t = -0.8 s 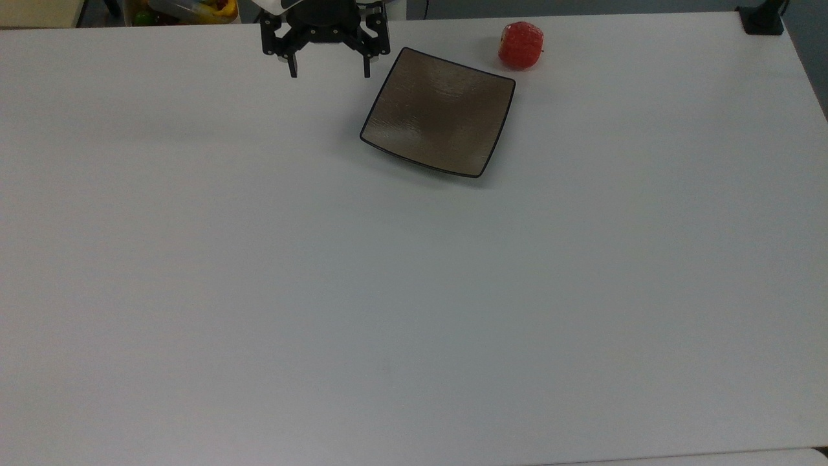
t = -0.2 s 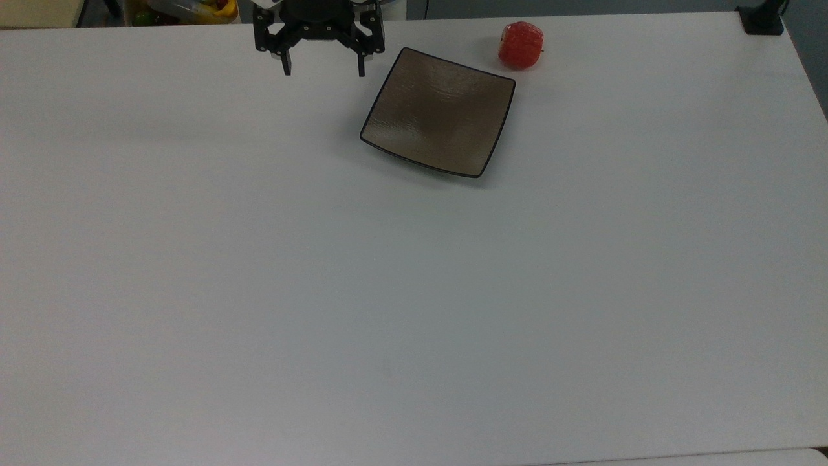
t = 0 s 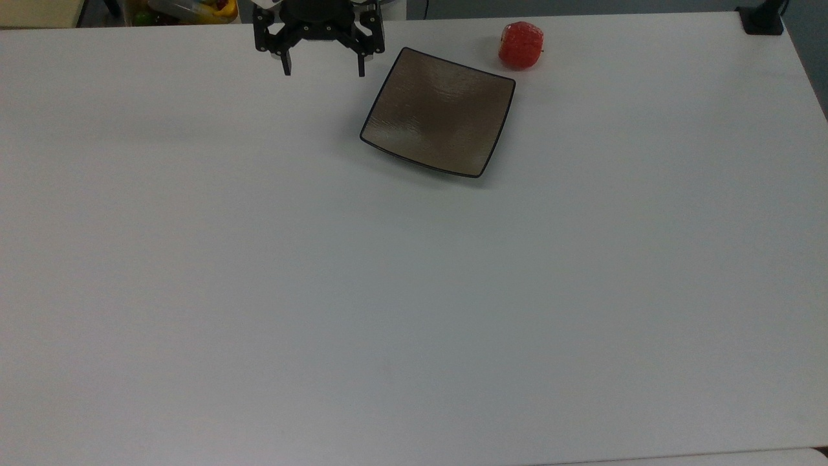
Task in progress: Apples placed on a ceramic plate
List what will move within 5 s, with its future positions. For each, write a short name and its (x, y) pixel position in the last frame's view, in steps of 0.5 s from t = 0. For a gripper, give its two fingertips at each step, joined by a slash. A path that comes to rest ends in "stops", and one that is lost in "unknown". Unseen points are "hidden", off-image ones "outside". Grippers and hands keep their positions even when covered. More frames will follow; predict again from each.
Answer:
red apple: (520, 45) (520, 45) (520, 45) (520, 45) (520, 45) (520, 45) (520, 45) (519, 44) (532, 45) (524, 55) (488, 77)
gripper: (292, 71)/(358, 71) (330, 54)/(395, 47) (443, 19)/outside (498, 12)/outside (510, 31)/outside (517, 43)/(527, 5) (516, 51)/(525, 12) (512, 57)/(519, 25) (518, 57)/(523, 28) (528, 58)/(537, 31) (461, 84)/(483, 58)

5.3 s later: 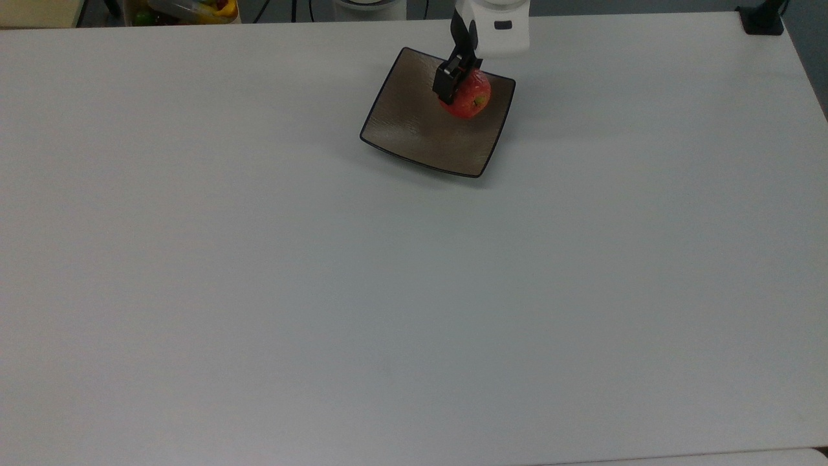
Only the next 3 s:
red apple: (464, 93) (448, 114) (444, 116) stops
gripper: (447, 99)/(470, 72) (437, 106)/(469, 71) (401, 94)/(452, 75) (328, 77)/(392, 77) (300, 86)/(364, 88) (307, 90)/(370, 92) (303, 83)/(367, 85)

